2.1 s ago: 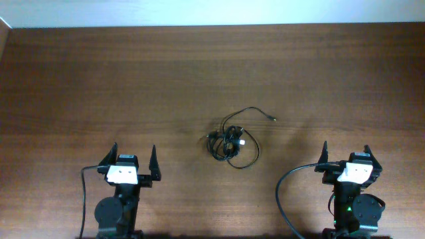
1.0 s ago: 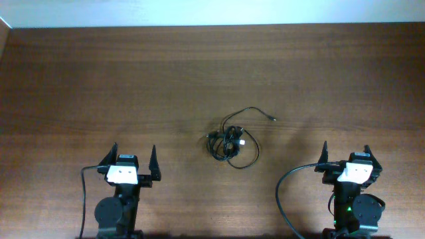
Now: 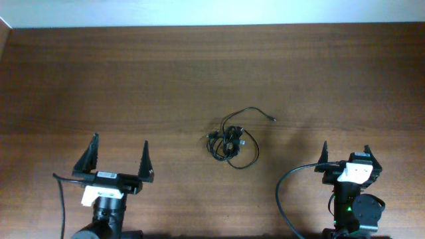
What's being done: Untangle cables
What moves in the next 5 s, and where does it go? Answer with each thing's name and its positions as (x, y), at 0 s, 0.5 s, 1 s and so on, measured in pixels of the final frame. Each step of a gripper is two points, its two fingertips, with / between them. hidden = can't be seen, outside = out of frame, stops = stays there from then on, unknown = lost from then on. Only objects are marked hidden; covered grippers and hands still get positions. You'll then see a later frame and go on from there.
tangled black cable bundle: (232, 140) (232, 140) (232, 140) (232, 140) (232, 140) (232, 140) (225, 137) (207, 136) (224, 142) (238, 149) (216, 147)
robot's left gripper: (99, 133)/(145, 139) (137, 100)/(172, 120) (186, 111)/(212, 143) (233, 113)/(253, 142) (228, 116)/(249, 142) (232, 133)/(241, 144) (223, 116)/(223, 116) (199, 126)/(199, 126) (219, 137)/(219, 137) (243, 150)/(243, 150) (203, 148)/(203, 148)
robot's right gripper: (327, 143)/(365, 147) (327, 143)/(365, 147) (327, 143)/(365, 147) (327, 143)/(365, 147) (327, 142)/(365, 147) (327, 143)/(365, 147) (327, 142)/(365, 147) (302, 146)/(319, 146) (272, 166)/(274, 171) (254, 162)/(258, 165) (248, 162)/(248, 162)

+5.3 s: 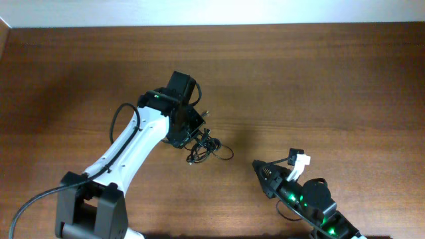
tangled black cable bundle: (203, 145) (207, 150) (209, 152) (211, 150) (217, 149) (224, 148) (228, 150) (234, 158) (223, 155) (210, 149) (213, 154)
robot's left gripper: (196, 135)/(196, 135) (185, 140)/(208, 123) (181, 177)/(206, 153) (187, 187)/(198, 164) (210, 165)/(210, 165) (221, 166)/(221, 166) (228, 165)/(228, 165) (235, 168)/(235, 168) (197, 142)/(197, 142) (192, 164)/(191, 147) (177, 156)/(199, 141)
robot's right gripper: (254, 162)/(256, 162) (242, 173)/(252, 174) (252, 169)/(268, 176) (253, 169)/(269, 176) (252, 169)/(269, 176) (245, 171)/(251, 176) (249, 164)/(251, 171) (246, 166)/(249, 171) (232, 174)/(232, 174) (230, 178)/(239, 181) (254, 156)/(285, 162)

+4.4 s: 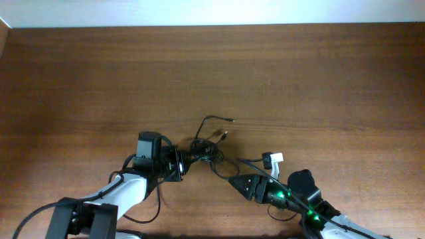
tangled black cable bundle: (210, 148) (213, 153) (211, 153) (209, 150) (209, 149) (222, 154) (242, 160) (231, 155) (224, 147) (220, 138) (216, 132)
robot's left gripper: (192, 162)/(191, 157) (182, 154)/(200, 138) (196, 164)/(202, 158) (189, 159)/(208, 137) (196, 147)/(200, 145) (214, 162)/(214, 161) (215, 153)/(216, 150) (202, 155)/(216, 138) (193, 123)/(193, 123) (199, 143)/(199, 142) (207, 127)/(207, 126)
robot's right gripper: (230, 180)/(237, 181) (249, 167)/(276, 172) (260, 161)/(291, 167) (254, 166)/(283, 171) (246, 169)/(276, 175) (227, 171)/(241, 174) (247, 168)/(247, 168) (233, 154)/(233, 154) (251, 187)/(251, 187) (213, 172)/(226, 167) (203, 152)/(215, 144)

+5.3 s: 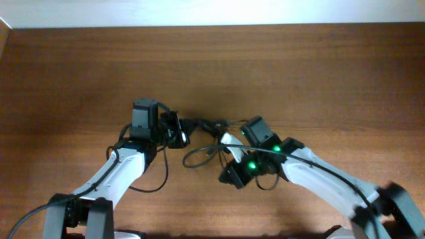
tangled black cable bundle: (215, 134) (207, 130) (199, 144) (195, 159) (196, 159) (204, 153) (206, 150) (207, 148) (206, 149) (202, 151) (219, 150)
robot's left gripper: (198, 122)/(198, 122) (190, 106)/(190, 106) (197, 139)/(198, 139) (174, 150)/(193, 138) (175, 159)/(180, 155) (192, 145)/(192, 145) (192, 118)/(192, 118) (168, 168)/(189, 148) (157, 155)/(183, 137) (154, 159)/(179, 139) (182, 155)/(195, 146)
robot's right gripper: (220, 180)/(221, 180) (222, 169)/(245, 151) (217, 158)/(241, 151) (220, 158)/(244, 152) (222, 159)/(246, 153) (218, 158)/(242, 156) (229, 168)/(230, 168) (211, 159)/(235, 156) (214, 145)/(237, 137) (206, 151)/(210, 151) (220, 142)/(220, 142)

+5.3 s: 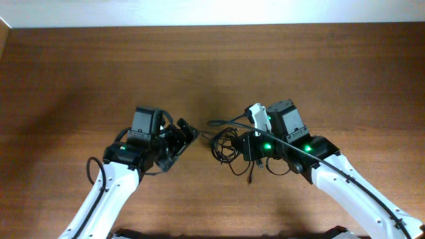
tangled black cable bundle: (228, 149) (229, 154) (214, 157) (221, 165) (221, 165) (221, 145) (221, 129) (222, 125) (220, 132) (229, 145) (216, 150)
robot's left gripper: (178, 154)/(197, 132) (216, 124)/(216, 124) (184, 142)/(206, 134) (174, 146)/(190, 138) (131, 163)/(148, 138) (161, 143)/(173, 144) (183, 116)/(193, 143) (190, 143)/(204, 157) (212, 124)/(228, 136) (221, 139)/(221, 139) (197, 152)/(197, 152)
robot's right gripper: (234, 143)/(234, 143) (239, 151)/(240, 151) (222, 151)/(223, 151) (230, 131)/(236, 141) (193, 166)/(207, 164) (207, 113)/(208, 113) (205, 108)/(206, 109) (211, 104)/(211, 104) (203, 111)/(204, 111) (223, 118)/(230, 122) (260, 132)/(293, 134)

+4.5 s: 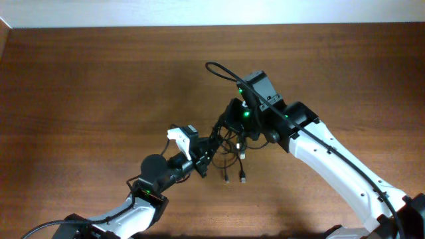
tangled black cable bundle: (230, 145) (217, 150) (205, 155) (205, 155) (202, 139) (206, 149) (203, 138) (201, 146) (201, 153) (207, 156) (220, 155)
robot's left gripper: (223, 138)/(223, 138) (197, 153)/(197, 153) (198, 160)/(198, 160) (197, 160)/(197, 160) (194, 138)/(194, 138) (198, 147)/(198, 147) (193, 136)/(193, 136) (197, 149)/(197, 149) (197, 150)/(197, 150) (178, 120)/(194, 145) (174, 116)/(191, 130)
robot's right gripper: (220, 118)/(223, 119) (258, 132)/(291, 135) (225, 148)/(233, 142) (212, 137)/(212, 136) (218, 160)/(218, 160) (212, 144)/(240, 133) (222, 158)/(231, 161) (214, 138)/(221, 142) (203, 142)/(204, 143) (229, 146)/(229, 146) (246, 130)/(246, 130)

